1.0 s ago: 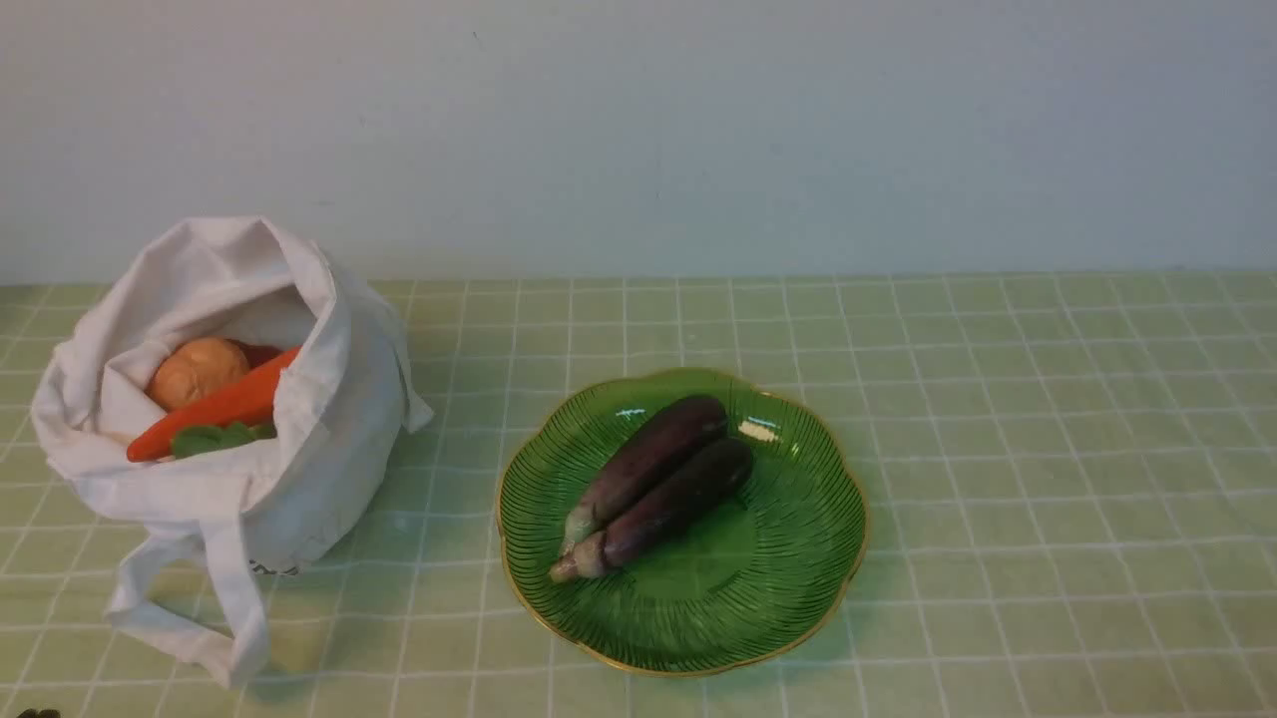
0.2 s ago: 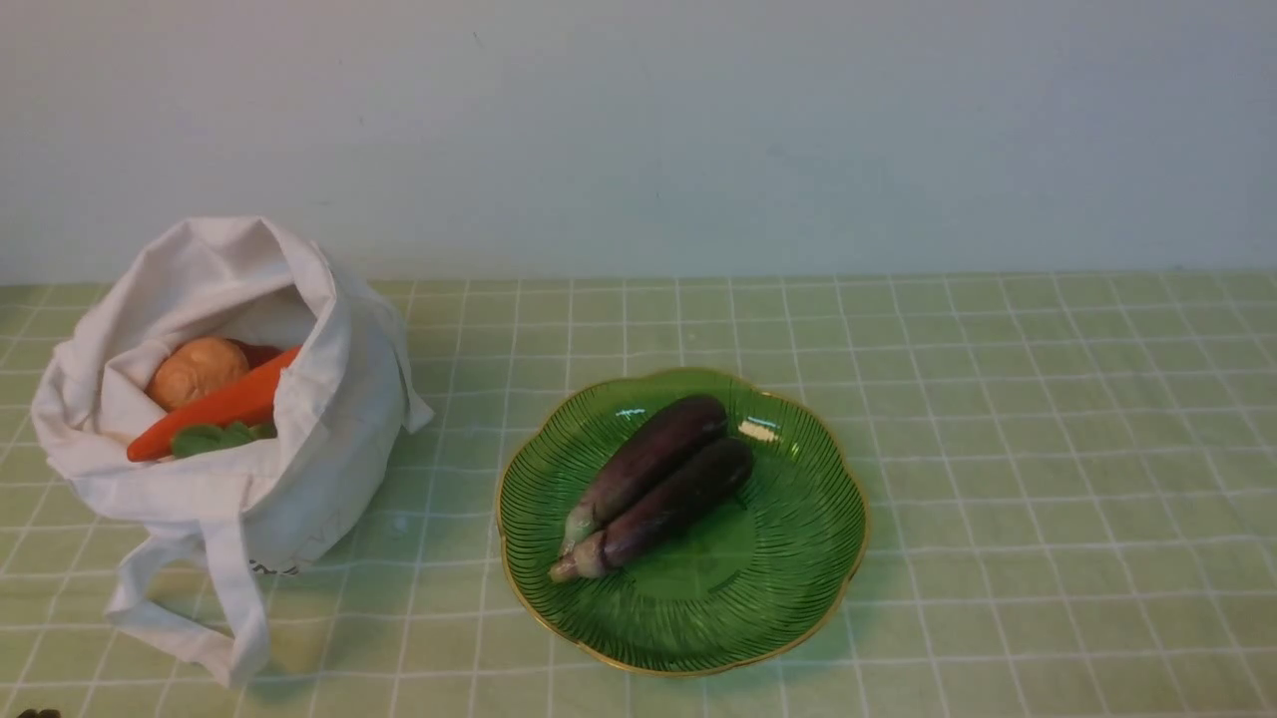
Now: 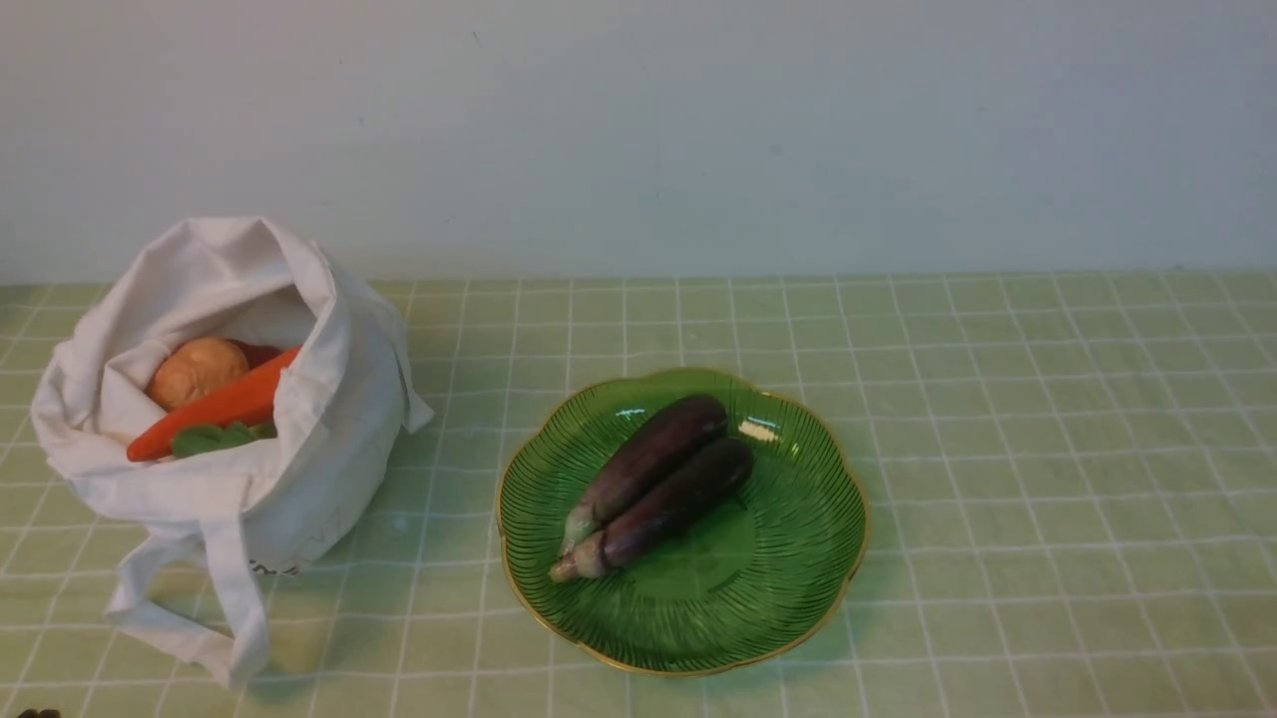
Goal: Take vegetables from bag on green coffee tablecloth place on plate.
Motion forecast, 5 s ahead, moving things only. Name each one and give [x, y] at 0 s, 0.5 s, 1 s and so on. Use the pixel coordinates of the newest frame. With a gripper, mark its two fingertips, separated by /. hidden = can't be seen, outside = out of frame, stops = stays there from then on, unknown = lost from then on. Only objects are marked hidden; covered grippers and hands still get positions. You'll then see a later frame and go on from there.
orange carrot with green leaves: [231, 403] [231, 403] [231, 403] [231, 403] [231, 403] [222, 403] [162, 317] [414, 381] [637, 529] [684, 552] [684, 552]
robot's left gripper: outside [66, 675]/[66, 675] outside [75, 412]/[75, 412] [141, 361]/[190, 374] [181, 409]/[243, 427] [145, 358]/[181, 369] [305, 421]/[341, 438] [640, 565]/[667, 586] [630, 491]/[691, 533] [333, 194]/[333, 194]

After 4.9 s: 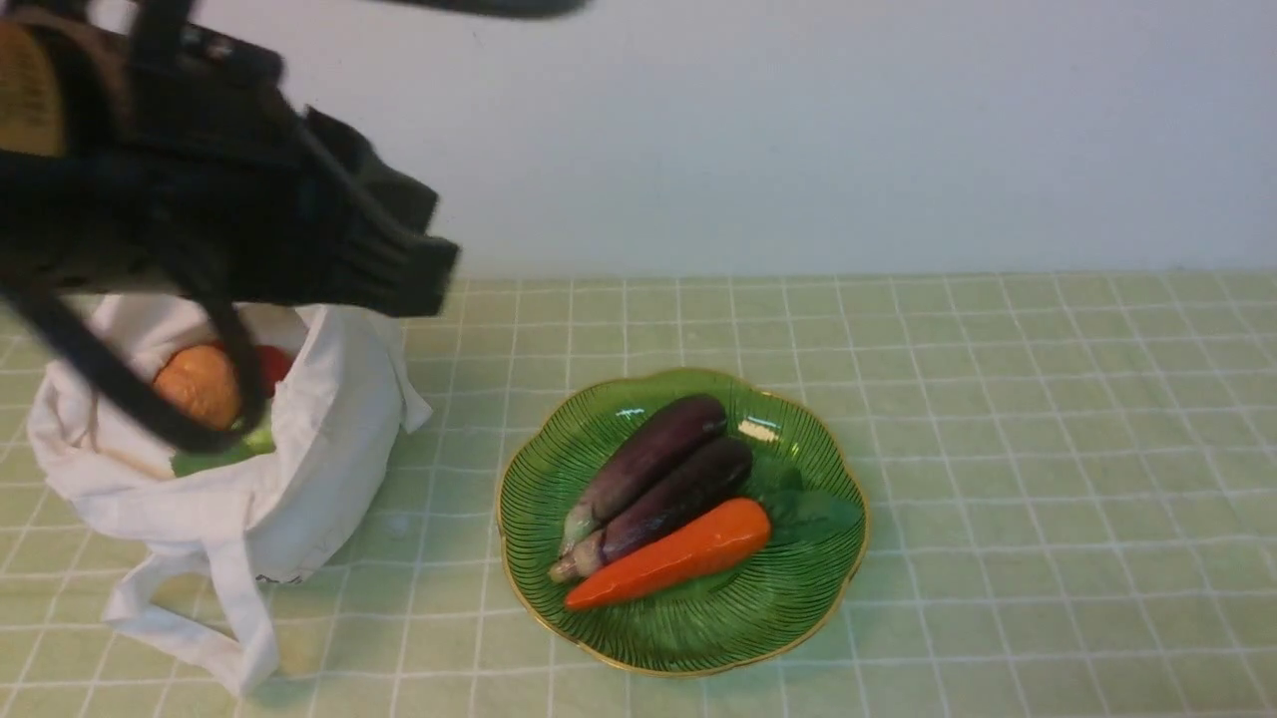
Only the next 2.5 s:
robot's left gripper: [406, 212]/[406, 212] [45, 141]/[45, 141] outside outside outside outside

